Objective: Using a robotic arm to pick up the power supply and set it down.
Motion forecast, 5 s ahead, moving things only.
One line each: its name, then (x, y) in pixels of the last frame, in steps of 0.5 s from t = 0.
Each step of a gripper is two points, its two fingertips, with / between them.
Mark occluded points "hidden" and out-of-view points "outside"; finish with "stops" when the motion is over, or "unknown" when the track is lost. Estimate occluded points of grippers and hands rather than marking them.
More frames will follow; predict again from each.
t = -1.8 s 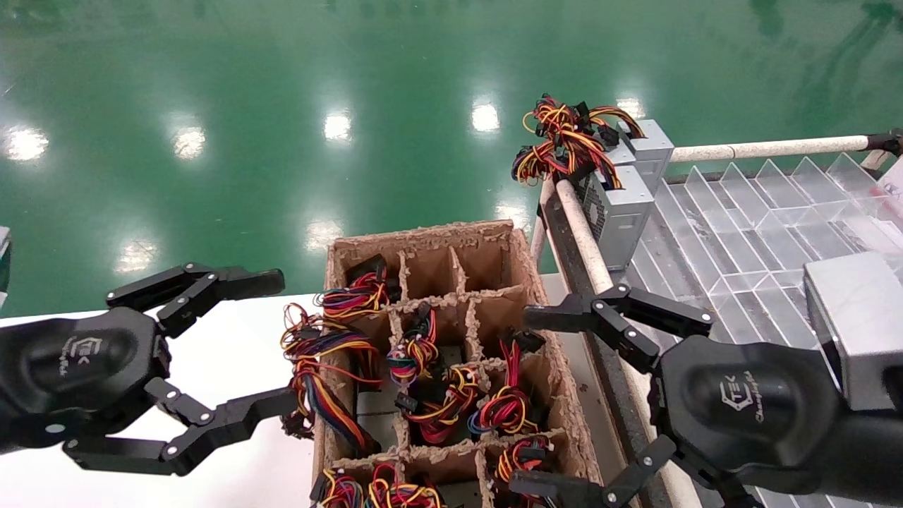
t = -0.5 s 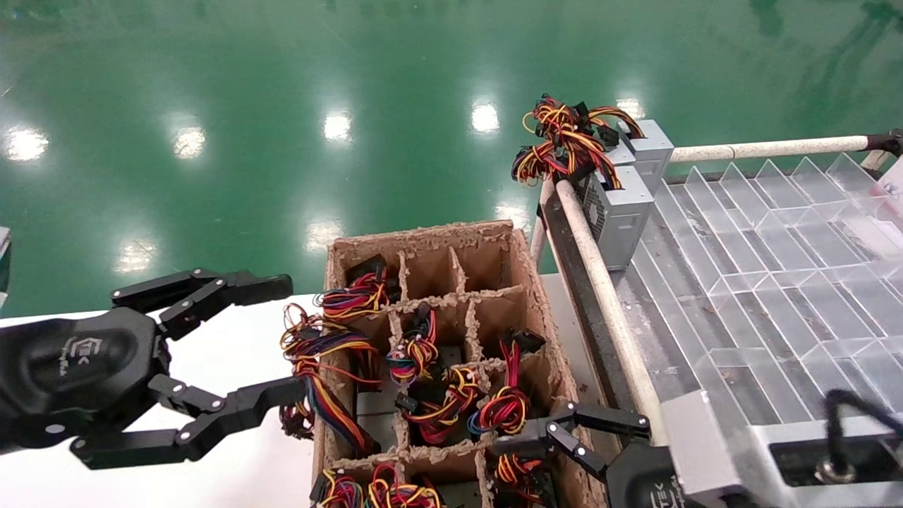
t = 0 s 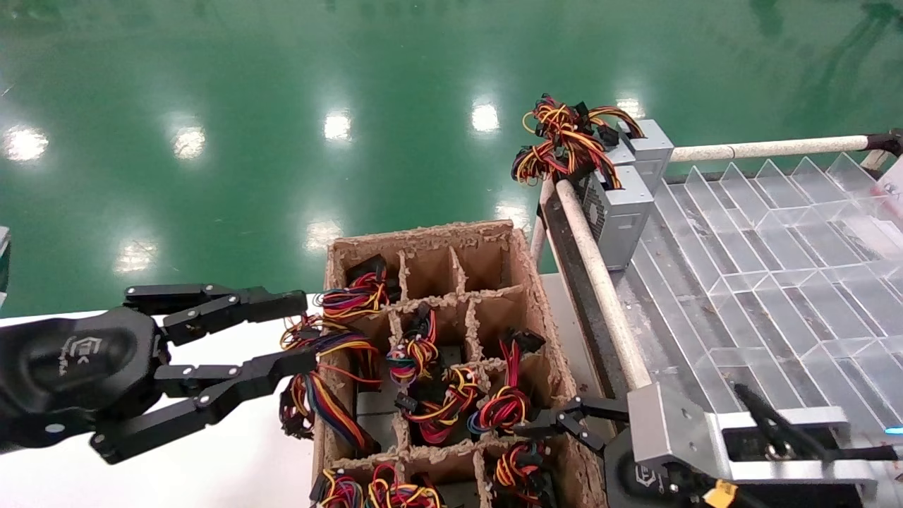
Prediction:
gray power supply with colored cables: (526, 484) (526, 484) (523, 487) (523, 487) (545, 460) (556, 319) (586, 194) (670, 151) (682, 178) (689, 198) (676, 192)
robot's left gripper: (308, 362)/(301, 294) (313, 336)/(310, 314) (313, 328)/(312, 322) stops
robot's right gripper: outside/(523, 467) outside/(525, 465) (515, 503)/(516, 477) (518, 481)/(518, 469) (534, 387)/(533, 374) (561, 230)/(559, 218) (627, 79)/(624, 67) (743, 20)/(741, 9) (761, 65)/(760, 56) (714, 98)/(712, 90) (681, 102)/(680, 95)

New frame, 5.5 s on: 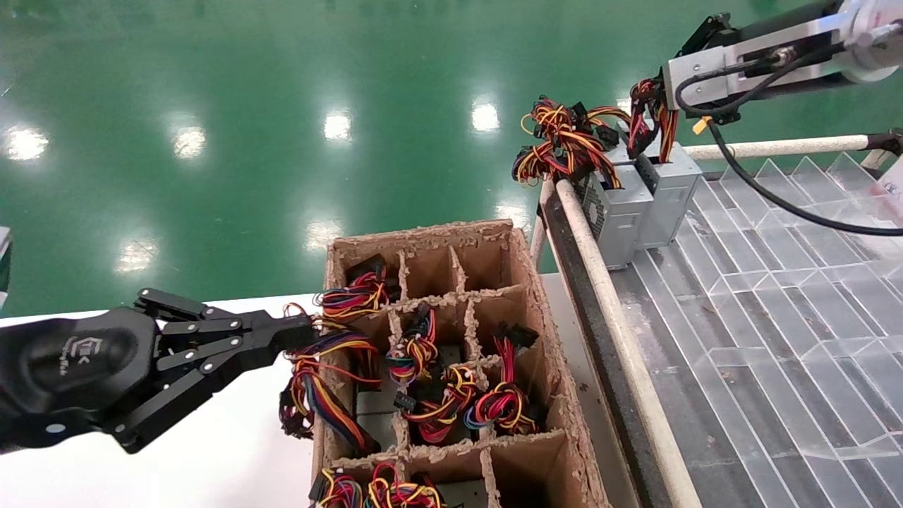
robot's left gripper: (313, 328)/(312, 322) (313, 328)/(312, 322) (313, 328)/(312, 322) (313, 328)/(312, 322) (313, 328)/(312, 322) (313, 328)/(312, 322) (313, 328)/(312, 322) (313, 334)/(311, 315) (309, 357)/(303, 297) (298, 381)/(290, 282) (292, 392)/(283, 277)
robot's right gripper: (653, 109)/(652, 102) (642, 132)/(641, 126) (639, 124)/(637, 115) (621, 118)/(618, 88) (571, 164)/(575, 106) (535, 223)/(551, 151) (519, 304)/(537, 220) (521, 457)/(527, 336) outside/(524, 383) (524, 505)/(525, 368) (524, 499)/(525, 364)

